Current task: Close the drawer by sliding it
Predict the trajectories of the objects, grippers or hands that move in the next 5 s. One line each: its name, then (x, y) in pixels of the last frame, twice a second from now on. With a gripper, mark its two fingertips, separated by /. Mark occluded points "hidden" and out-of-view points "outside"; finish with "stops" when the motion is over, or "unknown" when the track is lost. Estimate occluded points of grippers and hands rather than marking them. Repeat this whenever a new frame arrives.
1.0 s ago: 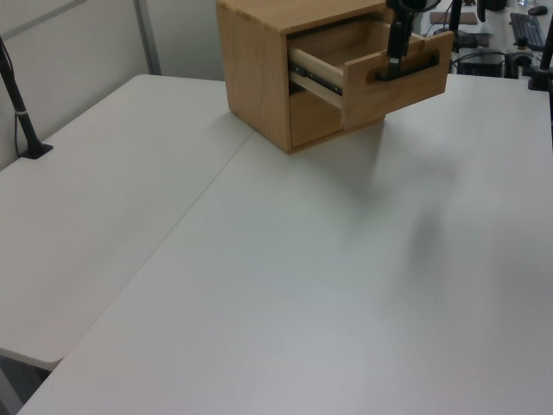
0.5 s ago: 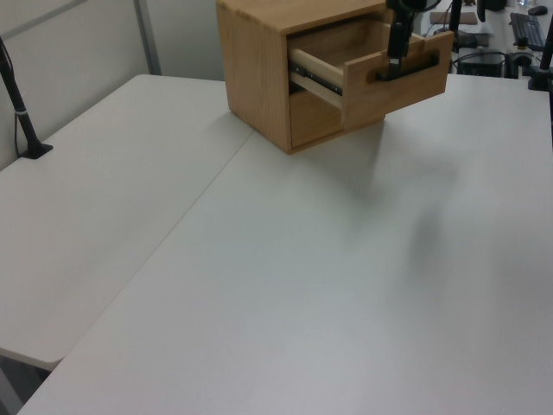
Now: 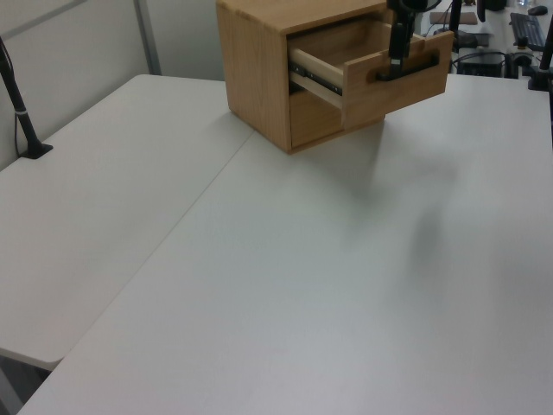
wooden drawer with black handle: (370, 67) (370, 67) (370, 67) (370, 67) (370, 67) (363, 64) (341, 54) (321, 44) (317, 42) stops
gripper: (402, 57)/(395, 75) (402, 57)/(395, 74) (405, 58)/(402, 75) (426, 56)/(420, 71) (425, 77)/(418, 80) (407, 72)/(404, 73) (381, 65)/(378, 65) (358, 51)/(356, 52) (353, 50)/(350, 50) (366, 46)/(359, 48) (398, 46)/(371, 57)

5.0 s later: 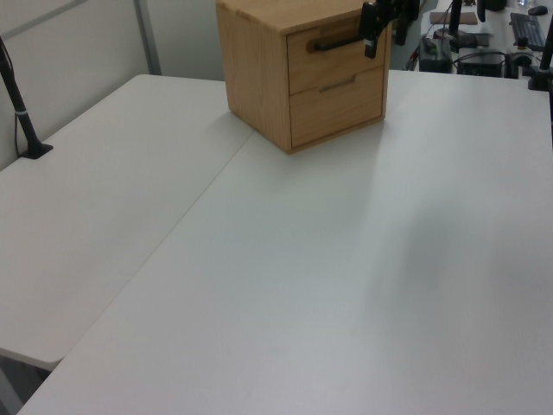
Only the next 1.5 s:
gripper: (398, 45)/(371, 57) (407, 60)/(384, 74) (404, 44)/(393, 59) (402, 46)/(392, 62)

